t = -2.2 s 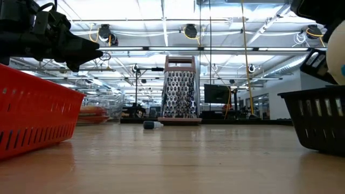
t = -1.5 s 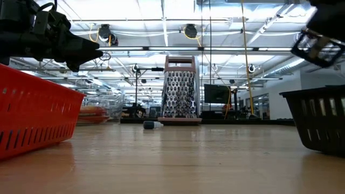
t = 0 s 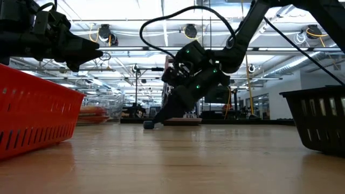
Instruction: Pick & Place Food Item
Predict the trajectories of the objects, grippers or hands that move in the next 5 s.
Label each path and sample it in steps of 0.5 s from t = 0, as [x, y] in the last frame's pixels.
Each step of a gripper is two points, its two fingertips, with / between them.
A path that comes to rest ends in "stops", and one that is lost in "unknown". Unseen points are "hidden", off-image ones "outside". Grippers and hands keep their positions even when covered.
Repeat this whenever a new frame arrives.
small white bottle with black cap: [153, 125] [151, 120] [148, 103] [146, 69] [146, 55] [145, 50] [145, 48] [100, 45] [40, 41] hidden hidden
robot's left gripper: [103, 53]/[99, 46] [103, 53]/[99, 46] [103, 47]/[100, 37] [108, 60]/[106, 44] [141, 49]/[141, 27] [148, 54]/[149, 37] [149, 49]/[149, 42] [141, 43]/[141, 38] [28, 44]/[14, 30] [36, 87]/[22, 68] outside
robot's right gripper: [153, 121]/[154, 121] [158, 129]/[158, 128] [150, 107]/[150, 107] [152, 62]/[153, 61] [151, 57]/[151, 57] [151, 54]/[151, 53] [149, 50]/[150, 49] [156, 44]/[158, 43] [179, 26]/[181, 29] [179, 29]/[181, 31] [189, 19]/[191, 24]

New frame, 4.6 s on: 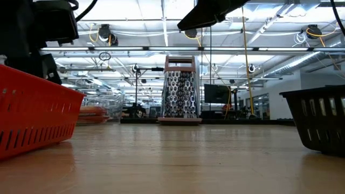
robot's left gripper: [39, 85]/[22, 60] outside [77, 30]/[63, 15] [84, 46]/[72, 34] stops
robot's right gripper: [179, 29]/[181, 31] [198, 15]/[199, 20] [244, 12]/[240, 18] [256, 27]/[253, 33] [256, 50]/[254, 55] [257, 60]/[255, 64] stops

